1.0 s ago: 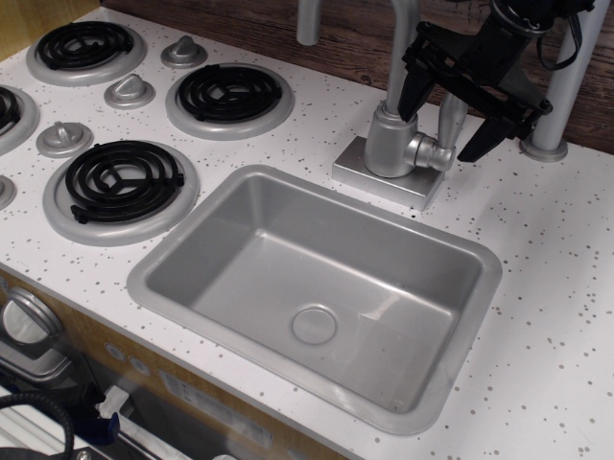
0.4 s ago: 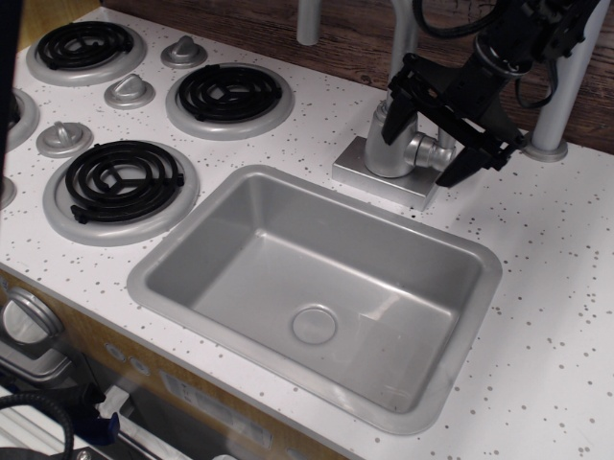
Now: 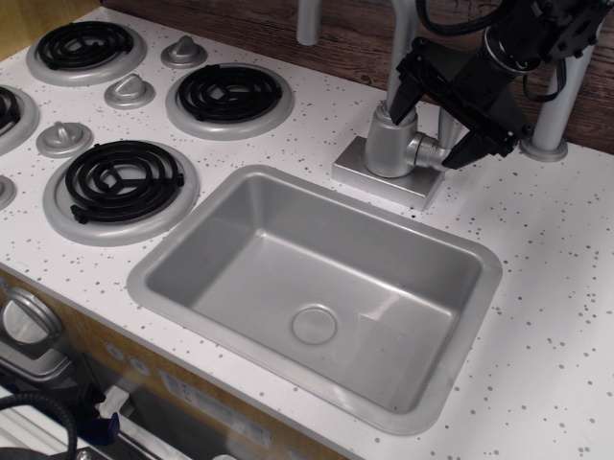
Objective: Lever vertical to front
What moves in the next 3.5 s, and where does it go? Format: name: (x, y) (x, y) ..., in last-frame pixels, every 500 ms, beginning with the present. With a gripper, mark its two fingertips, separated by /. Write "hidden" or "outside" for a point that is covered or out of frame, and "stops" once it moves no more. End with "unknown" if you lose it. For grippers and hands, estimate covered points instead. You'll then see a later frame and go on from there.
silver faucet lever: (449, 129) (449, 129) (449, 129) (446, 134) (438, 149) (432, 164) (431, 170) (431, 170)
black robot gripper: (395, 124)/(445, 165) (417, 100)/(468, 140) (422, 95)/(471, 131) (434, 110)/(459, 127) (419, 144)/(444, 160) (409, 175)/(433, 188) (407, 183)/(432, 196) (407, 183)/(432, 196)

